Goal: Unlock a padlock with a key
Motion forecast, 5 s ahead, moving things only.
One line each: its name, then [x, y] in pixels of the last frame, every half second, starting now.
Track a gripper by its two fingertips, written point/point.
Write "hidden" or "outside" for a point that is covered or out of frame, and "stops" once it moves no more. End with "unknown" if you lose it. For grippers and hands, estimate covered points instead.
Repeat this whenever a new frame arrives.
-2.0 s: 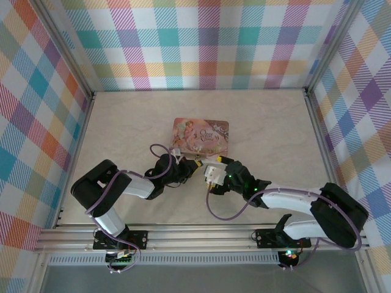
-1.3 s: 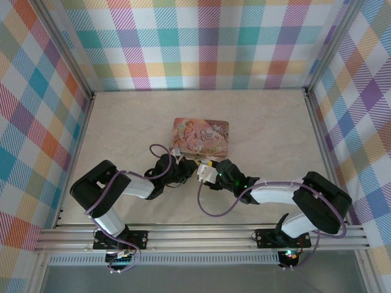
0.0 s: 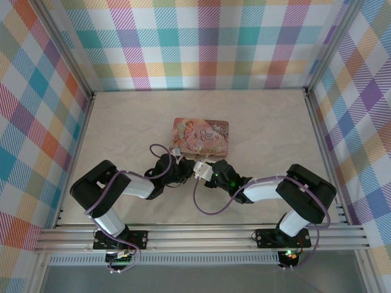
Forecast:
robot's left gripper: [199, 164]/[199, 164] [199, 163]/[199, 163] [199, 163]/[199, 163] [199, 163]/[199, 163] [199, 164]/[199, 163] [198, 164]/[199, 163] [195, 164]/[199, 160] [175, 156]/[182, 150] [152, 146]/[168, 136] [162, 135]/[179, 128] [164, 137]/[181, 131]

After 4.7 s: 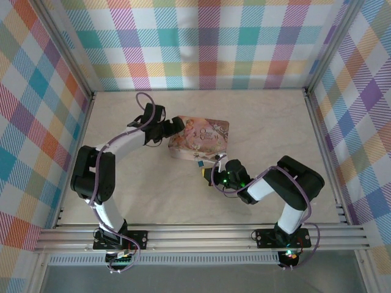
pink illustrated tin box: [199, 138] [198, 139] [192, 144] [187, 148] stops
small blue padlock: [200, 162] [200, 164] [199, 168] [197, 171] [194, 172] stops
small silver key: [202, 168] [201, 169] [201, 174] [197, 177] [192, 178] [191, 178] [191, 178] [191, 177] stops
robot's left gripper: [164, 132]/[181, 125] [164, 139]/[180, 132] [157, 152]/[172, 143] [151, 162]/[167, 152] stops
robot's right gripper: [204, 168]/[204, 168] [203, 169]/[203, 169] [203, 174]/[203, 174] [202, 176]/[203, 175] [205, 172]/[210, 171] [198, 170]/[202, 168] [196, 170]/[200, 168] [194, 167]/[197, 166] [194, 165]/[197, 164] stops

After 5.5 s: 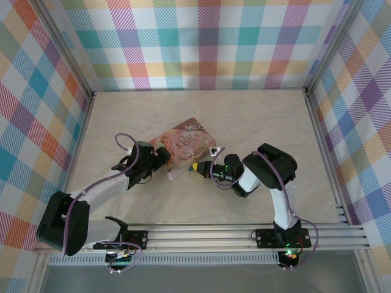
small blue padlock: [191, 167] [194, 166] [196, 166] [197, 165] [199, 165] [200, 164] [201, 164] [200, 166] [200, 167] [201, 166] [202, 164]
small silver key: [189, 173] [192, 172] [194, 171] [195, 171] [196, 170] [197, 169] [198, 170] [197, 172] [197, 172] [198, 171] [199, 169]
robot's left gripper: [152, 165]/[167, 154] [152, 165]/[168, 155] [153, 165]/[168, 155] [153, 166]/[169, 155] [153, 166]/[169, 155] [154, 165]/[169, 155] [154, 165]/[169, 155] [146, 161]/[164, 153] [185, 147]/[202, 146] [192, 151]/[208, 151] [192, 152]/[208, 151]
robot's right gripper: [195, 162]/[195, 162] [199, 161]/[199, 161] [200, 161]/[200, 161] [201, 160]/[201, 160] [203, 159]/[203, 159] [204, 157]/[204, 157] [204, 158]/[204, 158] stops

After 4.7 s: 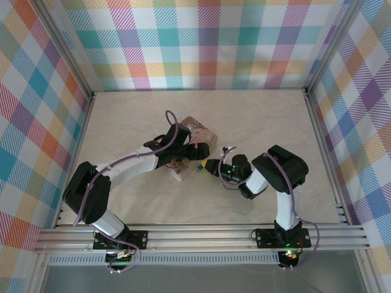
small blue padlock: [201, 166] [203, 163] [205, 160] [211, 164] [218, 169] [225, 175] [230, 182] stops
small silver key: [198, 171] [200, 168] [202, 165] [209, 169] [217, 175] [225, 182] [230, 189] [230, 190] [228, 189] stops
robot's left gripper: [192, 153]/[208, 152] [192, 152]/[208, 151] [192, 152]/[208, 151] [190, 151]/[207, 150] [178, 144]/[196, 143] [149, 148]/[171, 147] [140, 151]/[163, 148] stops
robot's right gripper: [204, 161]/[204, 161] [205, 159]/[205, 159] [209, 156]/[209, 156] [214, 153]/[214, 154] [219, 157]/[219, 157] [229, 167]/[229, 167] [231, 179]/[231, 179] [229, 178]/[229, 178] [227, 177]/[227, 177] [227, 174]/[230, 174] [229, 163]/[239, 162]

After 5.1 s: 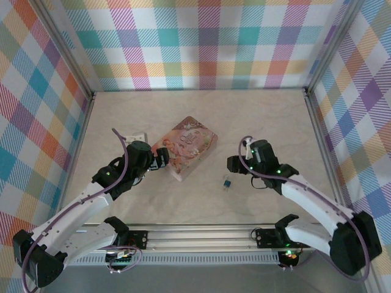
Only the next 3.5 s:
robot's left gripper: [139, 152]/[162, 150] [139, 151]/[163, 150] [139, 150]/[162, 149] [127, 145]/[151, 142] [116, 148]/[139, 145] [121, 149]/[142, 147] [120, 151]/[141, 149] [119, 143]/[139, 140]
robot's right gripper: [230, 159]/[243, 158] [250, 140]/[272, 142] [264, 147]/[285, 149] [262, 145]/[282, 146] [262, 137]/[282, 138] stops

